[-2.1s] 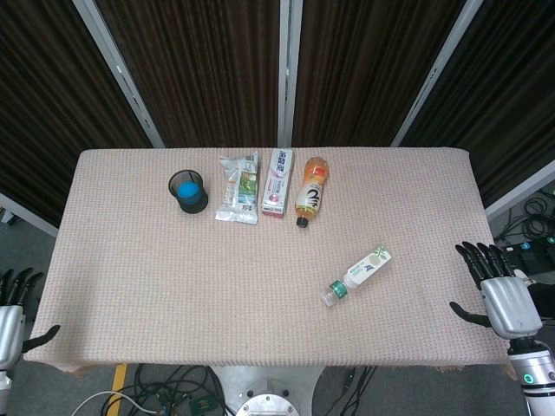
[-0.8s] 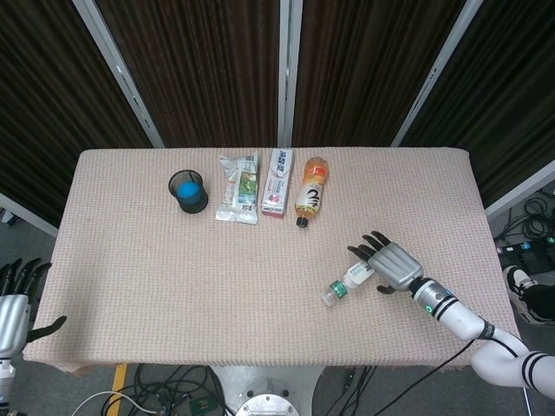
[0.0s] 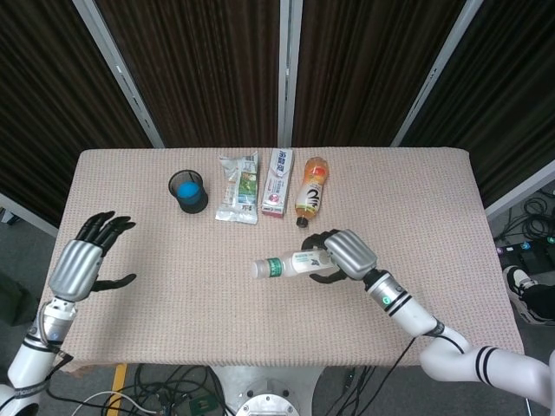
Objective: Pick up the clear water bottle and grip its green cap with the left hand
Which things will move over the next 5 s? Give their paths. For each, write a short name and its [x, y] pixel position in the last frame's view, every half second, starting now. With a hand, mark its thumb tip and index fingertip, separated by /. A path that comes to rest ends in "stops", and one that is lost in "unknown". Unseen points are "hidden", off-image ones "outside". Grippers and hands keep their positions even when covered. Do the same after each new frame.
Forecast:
clear water bottle with white and green label: [296, 263] [254, 256] [247, 257] [245, 259] [244, 258] [244, 260] [244, 261] stops
white bottle cap: [257, 270] [212, 254] [206, 255] [205, 257] [204, 256] [203, 258] stops
left robot hand: [135, 276]/[135, 224] [179, 268]/[183, 214] [193, 266]/[199, 211] [199, 264]/[204, 210] [202, 268]/[205, 212] [202, 268]/[204, 213] [204, 269]/[206, 213] stops
right robot hand: [310, 276]/[303, 248] [265, 270]/[262, 242] [258, 271]/[255, 243] [257, 273]/[252, 245] [257, 272]/[252, 244] [256, 275]/[251, 246] [255, 276]/[250, 247] stops

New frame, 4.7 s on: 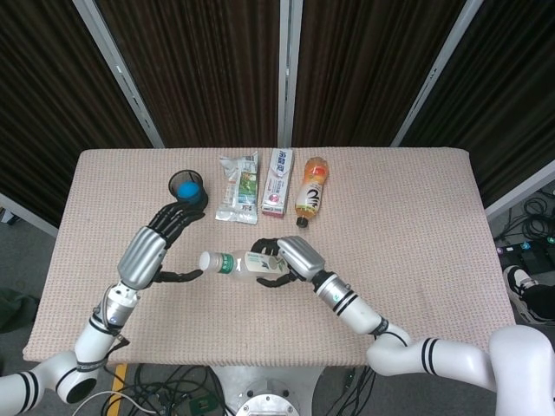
clear water bottle with white and green label: [245, 264] [245, 264] [246, 265] [247, 264] [247, 264] [247, 265] [247, 265] [247, 266] [258, 263] [272, 262] [285, 263]
white bottle cap: [205, 261] [204, 262] [206, 262] [206, 261] [206, 261] [206, 262] [206, 263] [206, 264] [197, 258] [182, 264] [169, 272]
left robot hand: [203, 271]/[204, 214] [206, 273]/[207, 215] [204, 272]/[206, 214] [203, 276]/[206, 220] [203, 275]/[210, 235] [203, 274]/[213, 248] [206, 273]/[214, 251] [205, 274]/[214, 254] [194, 269]/[202, 249] [178, 273]/[187, 242] [158, 276]/[164, 232]
right robot hand: [257, 279]/[251, 250] [257, 279]/[251, 250] [258, 280]/[252, 251] [259, 279]/[253, 250] [259, 280]/[253, 251] [259, 280]/[253, 251] [259, 280]/[253, 251] [259, 281]/[253, 252] [270, 277]/[264, 249] [287, 273]/[278, 247] [304, 269]/[292, 242]

